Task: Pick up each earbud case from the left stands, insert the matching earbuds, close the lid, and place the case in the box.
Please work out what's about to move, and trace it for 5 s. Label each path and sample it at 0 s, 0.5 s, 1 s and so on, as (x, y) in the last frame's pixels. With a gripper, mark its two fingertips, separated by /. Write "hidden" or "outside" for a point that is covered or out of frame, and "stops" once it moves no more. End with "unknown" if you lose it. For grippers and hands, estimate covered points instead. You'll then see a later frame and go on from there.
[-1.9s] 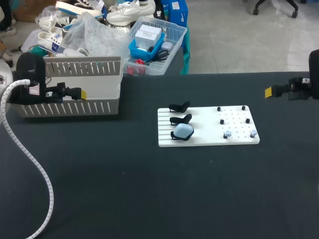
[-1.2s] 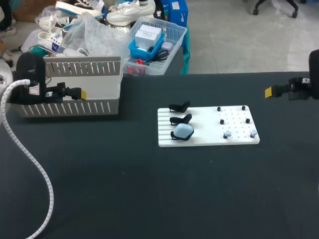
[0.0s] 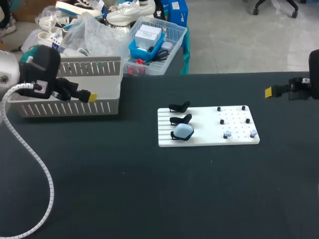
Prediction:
robot's left gripper: (76, 88)/(95, 98) (98, 84)/(107, 102) (117, 89)/(121, 109) (137, 96)/(141, 117) (142, 106)/(144, 116) (147, 113)/(150, 128) (156, 118)/(159, 136) (166, 122)/(170, 138) (170, 124)/(174, 138) (174, 124)/(178, 137) (176, 125)/(179, 136)

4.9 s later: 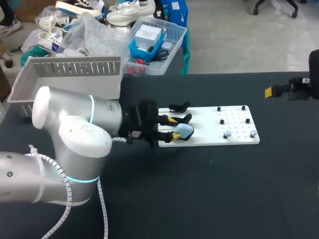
light blue earbud case: (183, 131) (184, 130) (185, 128) (183, 124) (180, 117) (173, 114) (172, 114) (171, 116) (171, 117) (172, 117) (178, 118)
robot's left gripper: (176, 125)/(179, 137) (177, 124)/(180, 135) (178, 126)/(181, 134) (177, 124)/(179, 130) (174, 116)/(176, 122) (167, 112)/(168, 119) (166, 113)/(167, 119) (166, 115)/(167, 122) (165, 115)/(167, 123) (165, 116)/(166, 123) (170, 117)/(172, 125)

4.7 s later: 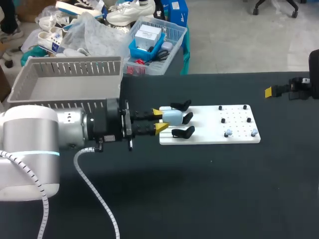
light blue earbud case: (172, 118) (181, 119) (190, 120) (196, 119) (199, 120) (198, 121) stops
robot's left gripper: (166, 116)/(168, 124) (173, 120)/(174, 128) (184, 118)/(186, 126) (192, 117)/(194, 125) (193, 118)/(195, 125) (193, 120)/(195, 127) (193, 121)/(194, 127) stops
robot's right gripper: (268, 95)/(289, 97) (268, 95)/(289, 97) (268, 95)/(289, 97) (267, 95)/(289, 97) (259, 106)/(280, 103) (252, 115)/(271, 106) (241, 129)/(261, 118) (232, 134)/(252, 121) (223, 138)/(243, 125) (212, 138)/(233, 126) (208, 133)/(229, 122)

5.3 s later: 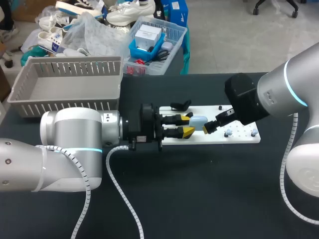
robot's right gripper: (206, 131)/(228, 120) (204, 130)/(226, 120) (202, 128)/(224, 118) (202, 125)/(223, 115) (204, 113)/(225, 102) (232, 114)/(254, 101) (246, 126)/(269, 112) (250, 134)/(268, 121) (252, 137)/(263, 129) (252, 137)/(261, 130) (253, 136)/(260, 131)

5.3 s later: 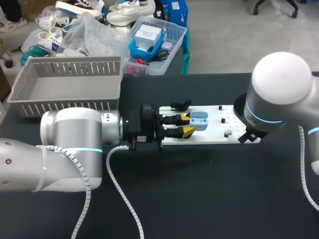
robot's right gripper: (254, 137)/(260, 132) (255, 135)/(259, 132) (254, 135)/(259, 131) (254, 132)/(258, 129) (251, 121)/(255, 118) (236, 115)/(239, 111) (224, 117)/(227, 113) (224, 118)/(227, 114) (220, 116)/(224, 114) (216, 117)/(221, 114) (214, 115)/(219, 113)

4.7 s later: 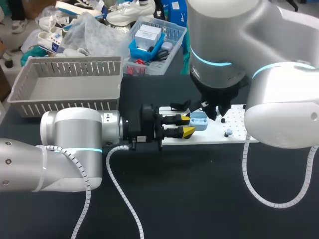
light blue earbud: (217, 110) (214, 110) (210, 111) (208, 112) hidden hidden hidden hidden hidden hidden hidden
robot's right gripper: (216, 117)/(221, 114) (212, 115)/(218, 113) (209, 115)/(214, 114) (209, 114)/(214, 114) (204, 116)/(210, 116) (206, 117)/(211, 118) (204, 119)/(209, 119) (204, 119)/(209, 119) (204, 119)/(209, 119) (203, 120)/(209, 120) (200, 120)/(209, 120)

